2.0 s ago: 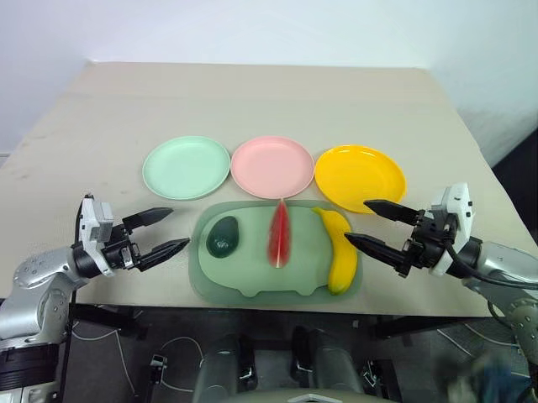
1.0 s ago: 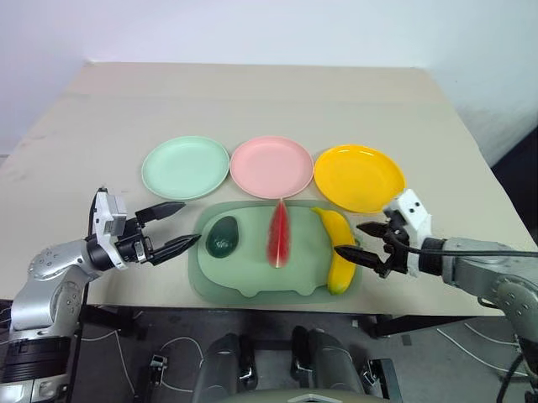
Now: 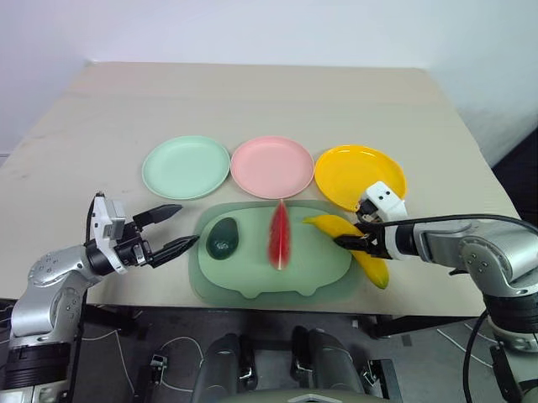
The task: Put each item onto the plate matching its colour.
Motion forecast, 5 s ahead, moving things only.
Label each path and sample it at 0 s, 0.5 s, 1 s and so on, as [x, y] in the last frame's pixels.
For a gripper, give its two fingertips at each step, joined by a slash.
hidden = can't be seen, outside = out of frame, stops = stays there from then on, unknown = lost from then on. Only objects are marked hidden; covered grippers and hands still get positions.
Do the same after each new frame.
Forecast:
yellow banana: [356, 246] [366, 171] [354, 168] stops
red watermelon slice: [279, 235] [278, 235] [271, 235] [270, 235] [270, 235] [269, 235] [267, 235] [267, 236] [266, 235] [261, 223] [250, 166]
dark green avocado: [222, 238] [220, 239] [214, 240] stops
left gripper: [182, 207]/[199, 237] [177, 209]/[196, 238] [171, 210]/[191, 240] [168, 207]/[190, 237] [171, 202]/[192, 232] [178, 200]/[198, 229] [180, 199]/[200, 229] [182, 199]/[201, 229] [181, 200]/[201, 230] [180, 203]/[199, 232] [178, 205]/[197, 234]
right gripper: [350, 228]/[333, 240] [366, 157]/[349, 166] [358, 154]/[341, 163] [362, 154]/[338, 164] [325, 177]/[297, 195] [283, 198]/[256, 218] [275, 210]/[249, 234] [270, 220]/[246, 244] [269, 226]/[254, 243] [265, 215]/[252, 231] [254, 161]/[240, 175]

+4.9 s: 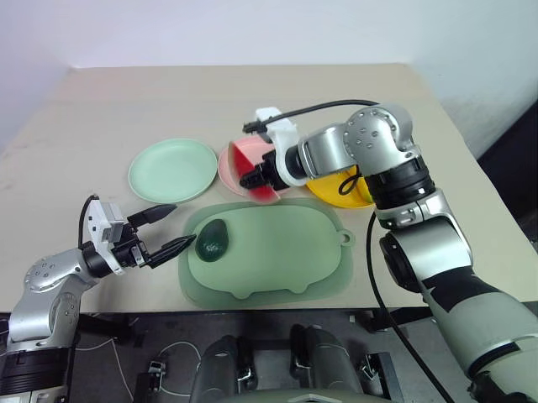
red watermelon slice: [250, 173] [250, 149] [248, 163] [245, 165] [243, 165] [246, 166] [249, 165] [249, 164] [249, 164] [251, 163] [254, 163]
dark green avocado: [211, 241] [209, 242] [206, 243] [206, 243] [206, 243] [210, 241] [214, 240] [215, 240] [208, 226] [189, 198] [171, 170]
left gripper: [177, 207]/[196, 235] [178, 204]/[198, 234] [173, 211]/[194, 240] [170, 211]/[190, 240] [166, 212]/[187, 242] [177, 213]/[198, 242] [200, 216]/[220, 244] [213, 219]/[234, 245] [208, 211]/[227, 230] [192, 187]/[209, 200] [177, 162]/[190, 170]
right gripper: [254, 167]/[240, 182] [254, 146]/[240, 155] [256, 155]/[239, 164] [273, 147]/[250, 160] [293, 154]/[269, 173] [303, 174]/[282, 199] [308, 183]/[287, 211] [315, 185]/[294, 212] [318, 185]/[295, 212] [315, 188]/[292, 215] [313, 191]/[290, 218]

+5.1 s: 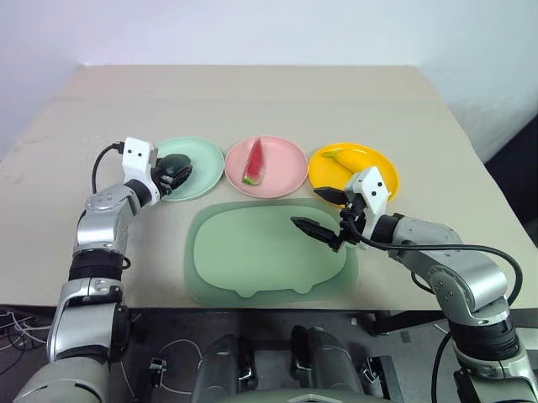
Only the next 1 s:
dark green avocado: [173, 169] [179, 170] [184, 170]
left gripper: [179, 160]/[192, 166] [163, 160]/[186, 171] [147, 160]/[178, 179]

